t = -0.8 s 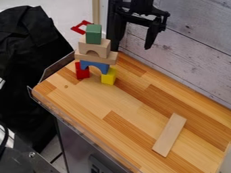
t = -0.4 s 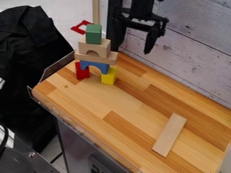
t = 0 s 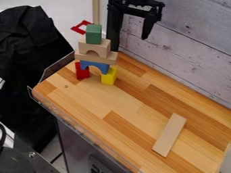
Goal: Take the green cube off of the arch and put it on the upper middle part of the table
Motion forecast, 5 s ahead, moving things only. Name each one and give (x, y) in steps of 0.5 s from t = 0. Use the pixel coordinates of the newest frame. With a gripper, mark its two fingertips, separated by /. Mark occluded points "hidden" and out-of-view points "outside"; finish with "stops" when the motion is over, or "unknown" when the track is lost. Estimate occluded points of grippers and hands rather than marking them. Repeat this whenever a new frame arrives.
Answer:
green cube: (94, 34) (94, 34) (94, 34) (94, 34) (94, 34) (101, 36) (139, 45) (154, 70) (156, 94) (158, 97) (158, 97)
black robot gripper: (116, 32)/(144, 39) (97, 24)/(126, 29) (81, 21)/(110, 23) (78, 31)/(106, 33) (81, 37)/(104, 38) (91, 40)/(111, 41) (128, 48)/(147, 52) (144, 71)/(162, 77) (147, 95)/(163, 102) (144, 83)/(162, 92) (135, 61)/(159, 70)

